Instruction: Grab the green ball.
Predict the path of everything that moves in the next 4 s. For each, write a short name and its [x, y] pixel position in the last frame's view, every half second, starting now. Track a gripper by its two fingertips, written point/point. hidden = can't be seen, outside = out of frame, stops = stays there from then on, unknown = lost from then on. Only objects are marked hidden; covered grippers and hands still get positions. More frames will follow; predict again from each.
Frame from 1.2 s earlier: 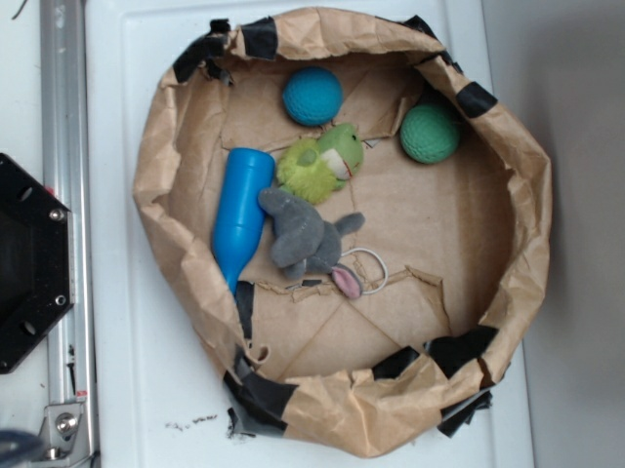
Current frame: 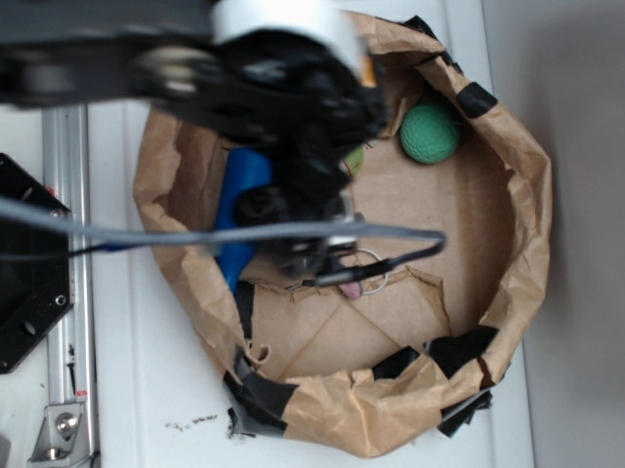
green dimpled ball: [430, 134] [430, 134] [430, 134] hidden hidden hidden [439, 118] hidden hidden
robot's right gripper: [324, 108]/[345, 214] [361, 117]/[385, 210] [362, 116]/[386, 209] [402, 107]/[429, 194] [409, 119]/[436, 202] [421, 126]/[439, 210] [438, 95]/[459, 177] [439, 102]/[452, 151] [409, 173]/[414, 211]

